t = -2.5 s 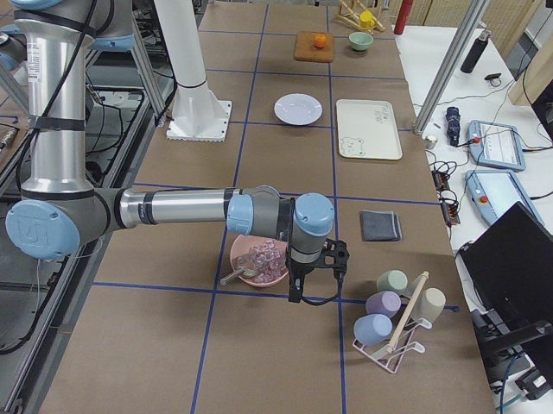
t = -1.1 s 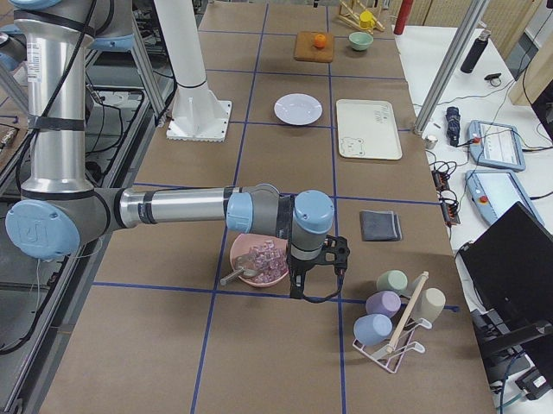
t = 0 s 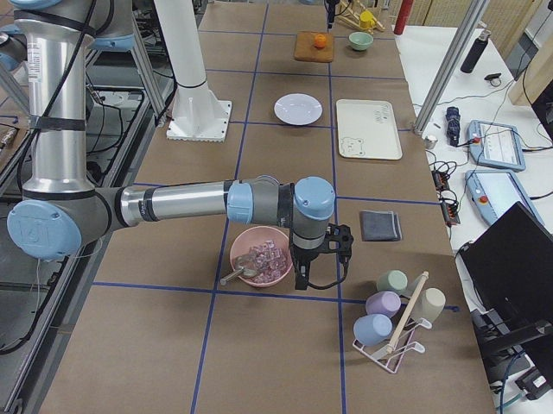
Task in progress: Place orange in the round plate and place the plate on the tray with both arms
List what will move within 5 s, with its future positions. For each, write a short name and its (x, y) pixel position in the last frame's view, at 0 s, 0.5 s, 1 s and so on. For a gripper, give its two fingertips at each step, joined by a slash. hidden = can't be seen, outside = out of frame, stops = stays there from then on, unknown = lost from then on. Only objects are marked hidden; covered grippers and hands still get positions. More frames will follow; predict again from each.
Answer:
orange: (320, 41) (320, 41) (320, 41) (320, 41) (320, 41) (320, 41) (319, 41) (318, 41) (319, 41) (325, 42) (311, 70)
robot's left gripper: (327, 22)/(327, 31) (327, 27)/(327, 35) (325, 32)/(324, 40) (322, 37)/(321, 45) (320, 38)/(319, 47) (320, 39)/(319, 47) (320, 39)/(319, 47) (318, 40)/(317, 48) (316, 40)/(315, 46) (329, 42)/(330, 48) (323, 70)/(326, 77)

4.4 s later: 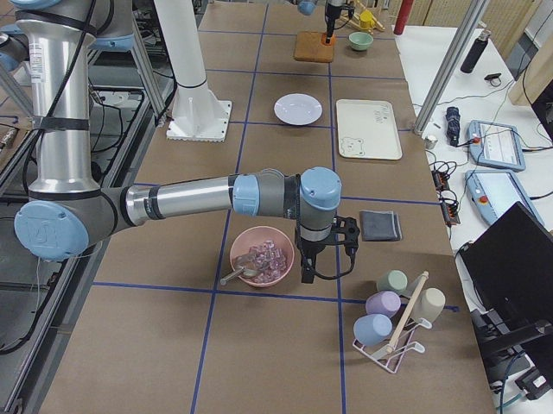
orange: (327, 39) (313, 66) (300, 93) (297, 101) (297, 106) (298, 109) (300, 112) hidden hidden (300, 112) (300, 112)
robot's left gripper: (327, 41)/(327, 47) (326, 66)/(329, 72) (299, 93)/(303, 101) (294, 104)/(297, 112) (299, 93)/(303, 102) (312, 68)/(315, 77) (325, 54)/(327, 63) (334, 45)/(334, 55) (337, 43)/(337, 54) stops
robot's right gripper: (306, 248)/(306, 278) (302, 247)/(301, 277) (302, 245)/(300, 275) (301, 239)/(300, 270) (310, 222)/(308, 252) (323, 169)/(321, 195) (319, 141)/(315, 164) (319, 123)/(316, 145) (312, 107)/(308, 128) (303, 109)/(300, 129) (303, 110)/(299, 129)

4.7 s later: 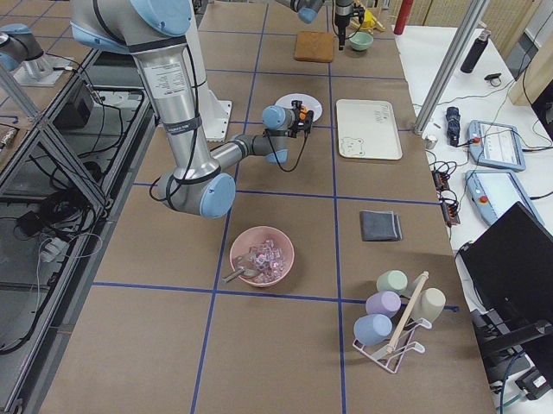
orange: (300, 112) (300, 112) (300, 112) (300, 112) (300, 112) (300, 111) (300, 110) (301, 108) (301, 107) (303, 103) (304, 98)
robot's right gripper: (302, 110)/(299, 130) (303, 110)/(300, 129) (304, 109)/(300, 128) (302, 111)/(298, 130) (300, 109)/(295, 128) (300, 106)/(296, 125) (300, 107)/(296, 125) (300, 107)/(296, 125) (301, 104)/(297, 120) (301, 103)/(297, 118) (302, 101)/(300, 110)

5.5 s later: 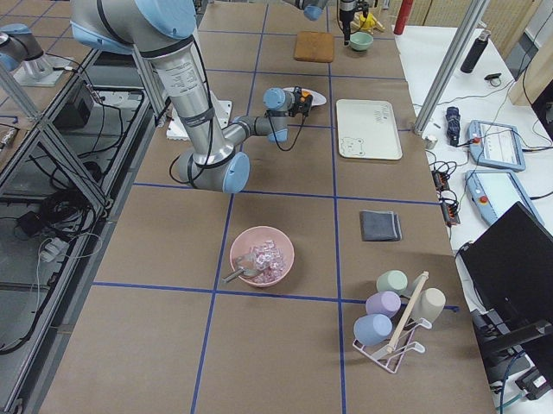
orange: (305, 96) (309, 88) (324, 84) (346, 82) (363, 94) (378, 114) (374, 116) (371, 117) stops
round white plate: (302, 97) (306, 90) (320, 86) (341, 84) (358, 96) (372, 116) (369, 119) (365, 121) stops
robot's left gripper: (343, 36)/(344, 47) (342, 36)/(343, 47) (342, 36)/(343, 48) (342, 36)/(344, 47) (343, 36)/(344, 47) (343, 35)/(344, 47) (344, 33)/(345, 45) (345, 33)/(345, 44) (345, 31)/(346, 43) (344, 28)/(345, 40) (340, 21)/(340, 31)
robot's right gripper: (302, 103)/(301, 104) (303, 95)/(303, 96) (311, 83)/(311, 84) (336, 85)/(335, 86) (361, 108)/(361, 109) (362, 116)/(361, 117) (353, 121)/(352, 122) (356, 127)/(350, 138) (349, 136)/(341, 154) (356, 159)/(351, 179) (339, 195)/(343, 217)

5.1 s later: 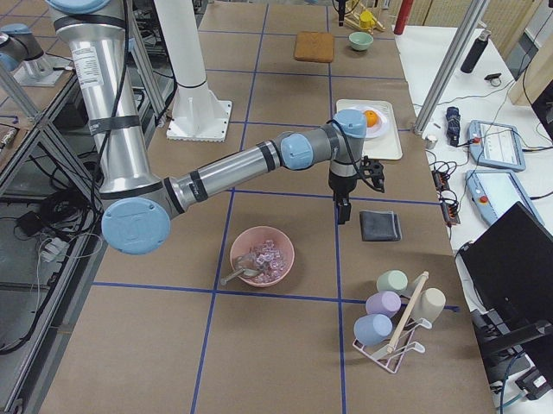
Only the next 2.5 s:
robot's left gripper: (337, 16)/(337, 25) (324, 3)/(323, 9) outside/(313, 6) outside/(312, 4) stops
robot's right gripper: (333, 208)/(339, 231) (308, 244)/(314, 272) (301, 259)/(305, 288) (297, 271)/(300, 301) stops

